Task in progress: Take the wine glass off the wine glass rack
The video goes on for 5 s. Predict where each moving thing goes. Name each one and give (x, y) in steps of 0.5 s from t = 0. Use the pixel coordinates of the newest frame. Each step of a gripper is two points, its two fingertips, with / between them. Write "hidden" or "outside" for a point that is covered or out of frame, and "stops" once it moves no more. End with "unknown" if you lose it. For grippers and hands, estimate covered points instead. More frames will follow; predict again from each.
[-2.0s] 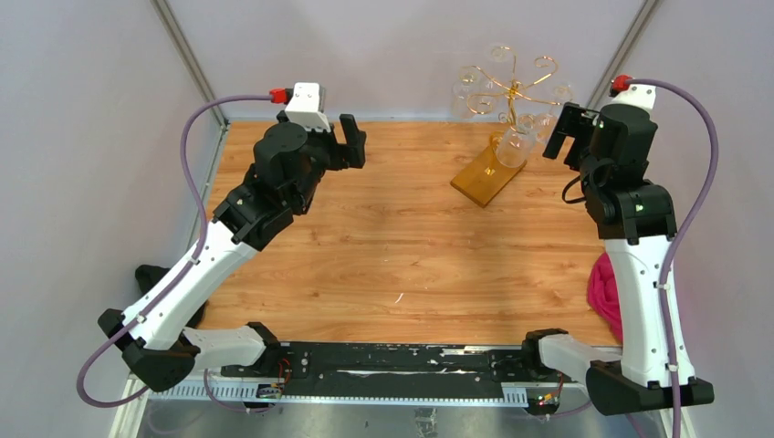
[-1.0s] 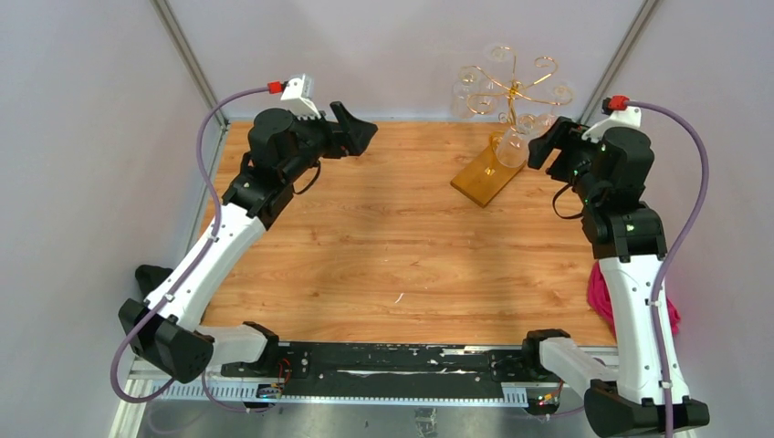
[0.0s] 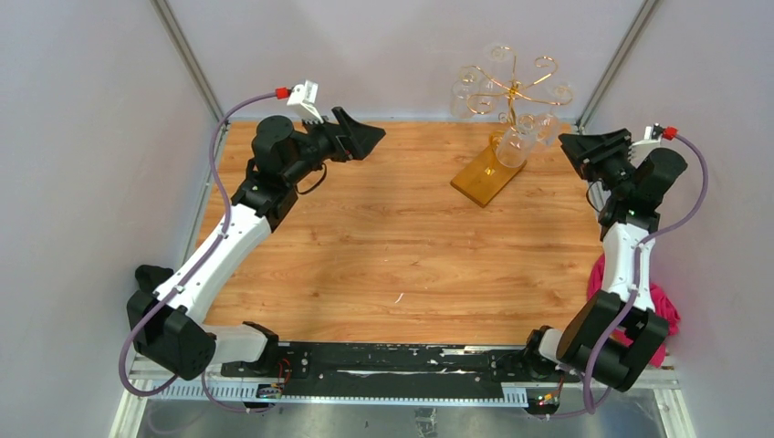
robot's right gripper: (562, 135)/(564, 144) (557, 129)/(557, 139) (541, 120)/(541, 129) (535, 120)/(535, 125) (534, 119)/(534, 121) (535, 119)/(535, 120) (538, 119)/(538, 120) (538, 119)/(538, 121) (539, 118)/(539, 119) (536, 117)/(536, 118) (523, 115)/(523, 116)

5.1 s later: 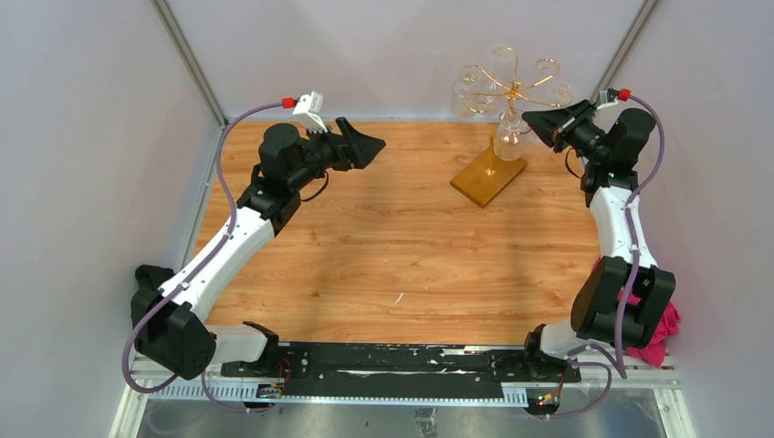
clear wine glass: (512, 136) (512, 129) (520, 127) (530, 131) (537, 141) (526, 163) (496, 173) (459, 164) (430, 147) (411, 141) (392, 140)
robot's left gripper: (360, 141)/(383, 141) (361, 142)/(383, 141) (362, 143)/(384, 142) (363, 145)/(386, 144) (366, 147)/(388, 146) (366, 147)/(388, 146) (369, 156)/(389, 154) (399, 153)/(399, 152) (401, 152)/(396, 155) (400, 150)/(394, 155) (390, 147)/(384, 153)
robot's right gripper: (523, 114)/(523, 115) (522, 108)/(521, 110) (529, 100)/(529, 101) (545, 103)/(544, 104) (554, 116)/(554, 117) (544, 142)/(544, 143) (505, 153)/(505, 154) (477, 135)/(477, 136) (442, 125)/(442, 126) (427, 121)/(426, 121) (421, 118)/(420, 118)

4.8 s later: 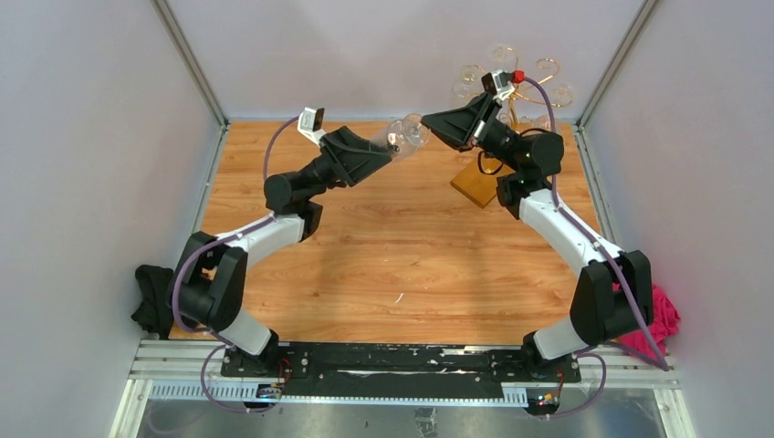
clear wine glass: (399, 138) (382, 142) (375, 145) (334, 105) (295, 119) (272, 153) (270, 176) (265, 185) stops
robot's left gripper: (398, 148)/(390, 154) (385, 149)/(382, 152) (376, 151)/(373, 154) (344, 113)/(347, 115) (304, 122)/(311, 121) (277, 151)/(283, 149) (276, 172)/(282, 171) (271, 185)/(277, 184) (271, 189)/(277, 188) (271, 191)/(277, 190) (262, 187)/(274, 185)
robot's right gripper: (422, 117)/(421, 118) (417, 124)/(416, 125) (416, 129)/(407, 133) (418, 141)/(412, 144) (428, 155)/(440, 150) (429, 167)/(451, 163) (427, 167)/(450, 164) (423, 168)/(446, 166) (422, 170)/(445, 169) stops

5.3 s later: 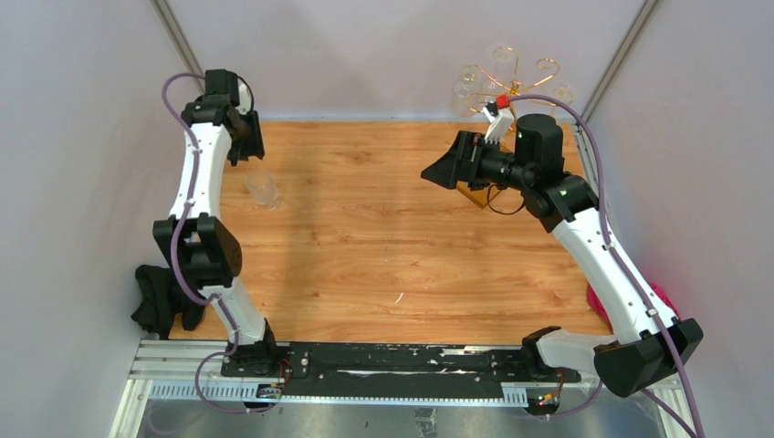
robot's left gripper: (247, 159)/(261, 157) (306, 102)/(319, 99) (397, 70)/(403, 62) (431, 75)/(438, 67) (421, 105)/(431, 100) (400, 143)/(413, 141) (390, 145)/(403, 144) (387, 147)/(400, 147) (387, 151)/(400, 150) stops
robot's right gripper: (423, 173)/(446, 172) (434, 159)/(461, 157) (476, 149)/(514, 145) (493, 147)/(534, 145) (490, 118)/(529, 118) (492, 99)/(526, 100) (501, 78)/(532, 80) (497, 80)/(518, 82) (505, 82)/(516, 83) stops

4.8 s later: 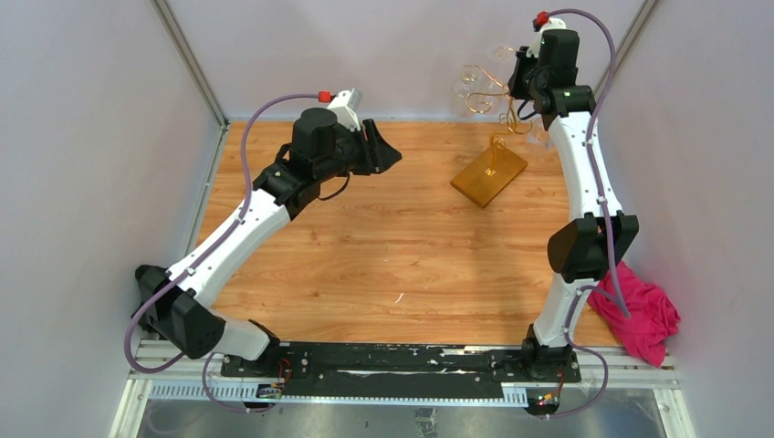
gold wire rack with wooden base: (502, 136) (503, 138) (503, 142) (500, 152) (500, 154) (497, 159) (496, 160) (495, 165) (493, 172) stops
clear wine glass: (464, 97) (466, 98) (467, 102) (465, 111) (466, 114) (463, 116) (460, 118) (458, 123) (458, 130) stops
robot's right gripper: (511, 83)/(515, 83) (511, 84)/(516, 85) (510, 90)/(514, 91) (510, 100)/(514, 101) (512, 106)/(516, 106) (506, 106)/(510, 106) (505, 108)/(509, 108) (504, 113)/(508, 113) (504, 119)/(508, 120) (500, 125)/(504, 125) (495, 111)/(515, 113)

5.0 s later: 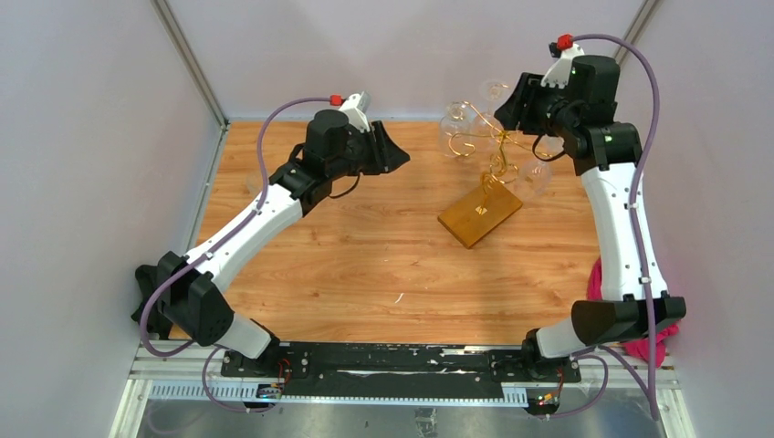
robot's left gripper: (398, 157)/(409, 156) (431, 116)/(438, 112) (437, 113)/(443, 108) (445, 117)/(452, 112) (448, 112)/(454, 108) (449, 112)/(452, 110) (451, 111)/(452, 110) (453, 108)/(455, 106) (447, 108)/(448, 106) (440, 102)/(441, 100) (446, 97)/(446, 95)
robot's right gripper: (495, 113)/(514, 115) (507, 111)/(530, 112) (507, 117)/(530, 117) (510, 116)/(533, 117) (513, 117)/(531, 117) (515, 117)/(531, 118) (516, 119)/(531, 120) (515, 119)/(530, 120) stops

